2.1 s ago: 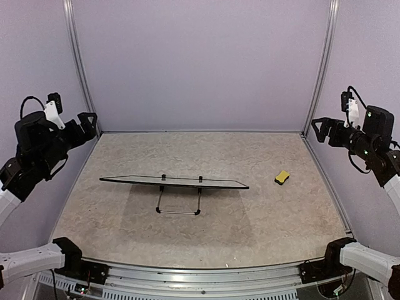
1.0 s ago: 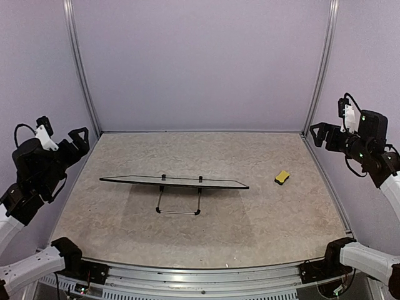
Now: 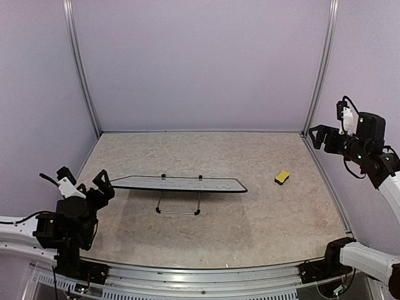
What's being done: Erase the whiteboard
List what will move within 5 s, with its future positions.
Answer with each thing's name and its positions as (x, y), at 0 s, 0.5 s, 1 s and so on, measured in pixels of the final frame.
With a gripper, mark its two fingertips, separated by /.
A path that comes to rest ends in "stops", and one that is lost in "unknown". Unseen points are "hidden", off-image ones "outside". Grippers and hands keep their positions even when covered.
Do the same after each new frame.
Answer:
robot's left gripper: (84, 185)/(105, 172) (78, 179)/(98, 163) (79, 183)/(98, 170) (77, 176)/(102, 165) (57, 148)/(84, 130) (78, 125)/(104, 113) (77, 143)/(97, 123) (106, 86)/(129, 76) (123, 98)/(149, 102) (142, 136)/(168, 152) (135, 147)/(161, 159)
robot's right gripper: (310, 130)/(331, 134) (308, 132)/(329, 136) (305, 134)/(326, 138) (301, 136)/(321, 140) (297, 137)/(316, 140) (298, 131)/(317, 135) (297, 133)/(316, 137) (291, 133)/(307, 134) (259, 135)/(275, 129) (236, 138)/(251, 134) (236, 141)/(252, 136)

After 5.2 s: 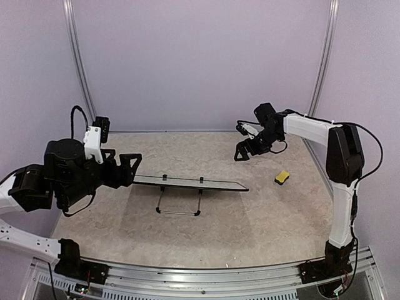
robot's left gripper: (116, 152)/(141, 156) (109, 156)/(136, 154) (103, 161)/(130, 155) (100, 161)/(126, 153) (101, 155)/(126, 146) (106, 145)/(131, 136) (114, 129)/(138, 121) (103, 124)/(126, 110) (99, 149)/(118, 130) (96, 160)/(110, 143) (96, 164)/(107, 150)
robot's right gripper: (236, 159)/(251, 153) (238, 171)/(251, 166) (236, 180)/(247, 176) (234, 185)/(244, 180) (231, 195)/(241, 190) (234, 201)/(244, 195) (236, 202)/(247, 196) (236, 197)/(248, 191) stops

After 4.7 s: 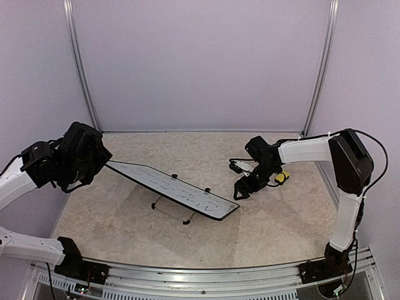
whiteboard on a stand: (175, 189) (175, 189) (176, 189) (177, 189) (174, 190) (169, 190) stops
robot's left gripper: (94, 167)/(107, 151) (101, 163)/(110, 152) (107, 157)/(112, 151) (112, 148)/(119, 142) (115, 144)/(124, 137) (117, 141)/(131, 133) (114, 138)/(129, 128) (109, 140)/(129, 125) (105, 146)/(125, 128) (104, 147)/(125, 129) (100, 148)/(120, 129)
robot's right gripper: (235, 198)/(247, 192) (234, 199)/(246, 192) (230, 203)/(242, 196) (227, 209)/(239, 201) (228, 216)/(240, 207) (223, 225)/(235, 214) (219, 228)/(232, 216) (226, 210)/(235, 195) (208, 174)/(208, 171) (199, 176)/(197, 164) (194, 182)/(191, 170)

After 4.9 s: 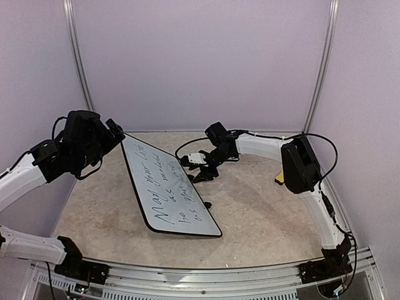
whiteboard on a stand: (166, 191) (166, 190) (166, 190) (158, 184) (157, 171) (166, 158) (180, 148) (186, 148) (191, 147) stops
robot's left gripper: (100, 148)/(120, 129) (95, 148)/(114, 128) (94, 148)/(113, 128) (94, 149)/(114, 129) (92, 148)/(111, 128) (88, 144)/(108, 124) (86, 142)/(105, 122) (86, 141)/(105, 121) (86, 141)/(105, 120) (89, 143)/(108, 122) (91, 143)/(110, 123)
robot's right gripper: (194, 182)/(191, 170) (194, 185)/(190, 174) (192, 182)/(190, 178) (193, 180)/(193, 179) (199, 176)/(200, 175) (212, 175)/(213, 174) (226, 175)/(228, 175) (229, 176)/(236, 173) (236, 184)/(256, 176) (252, 178)/(276, 177) (274, 166)/(295, 177)

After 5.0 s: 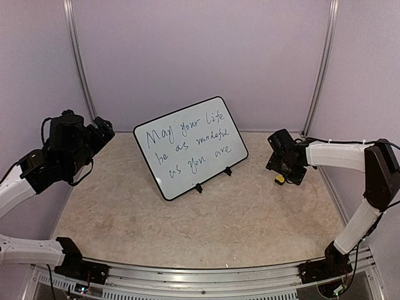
whiteboard on a stand: (191, 147) (191, 147) (191, 147) (191, 147) (191, 147) (191, 147) (191, 147) (191, 147) (191, 147) (193, 146) (200, 147)
yellow and black eraser: (282, 178) (282, 178) (282, 178) (283, 178) hidden (224, 108) (188, 113) (183, 126) (199, 124) (205, 126) (205, 129)
robot's left gripper: (91, 143)/(110, 123) (90, 143)/(109, 123) (91, 144)/(110, 124) (91, 144)/(110, 124) (95, 143)/(115, 125) (109, 128)/(126, 113) (123, 132)/(135, 120) (134, 132)/(139, 122) (138, 133)/(143, 126) (141, 131)/(142, 129) (149, 132)/(149, 131)
robot's right gripper: (275, 165)/(295, 177) (280, 172)/(296, 182) (278, 173)/(293, 181) (281, 175)/(288, 178) (269, 159)/(275, 160) (228, 112)/(234, 110) (186, 114)/(191, 109) (176, 125)/(181, 120) (197, 129)/(203, 125) (202, 130)/(208, 126) (204, 132)/(210, 128)

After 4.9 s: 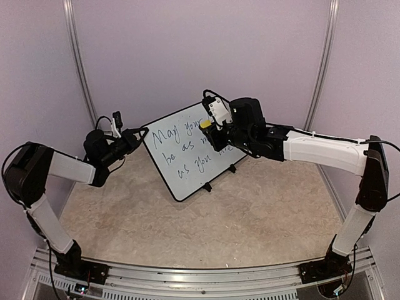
whiteboard on a stand: (197, 146) (207, 152) (216, 158) stops
yellow and black eraser: (207, 127) (201, 133) (196, 138) (186, 143) (176, 149) (179, 157) (179, 163) (177, 158) (182, 162) (187, 165) (188, 161)
robot's left gripper: (147, 130)/(147, 130) (157, 138)/(157, 138) (167, 143)/(168, 143) (168, 144)/(168, 144) stops
robot's right gripper: (204, 131)/(210, 127) (204, 134)/(210, 130) (192, 142)/(198, 138) (180, 146)/(186, 143) (175, 152)/(181, 148) (178, 159)/(184, 155) (181, 170)/(187, 166) (177, 157)/(183, 153) (185, 166)/(191, 162) (181, 155)/(187, 151) (183, 154)/(189, 150)

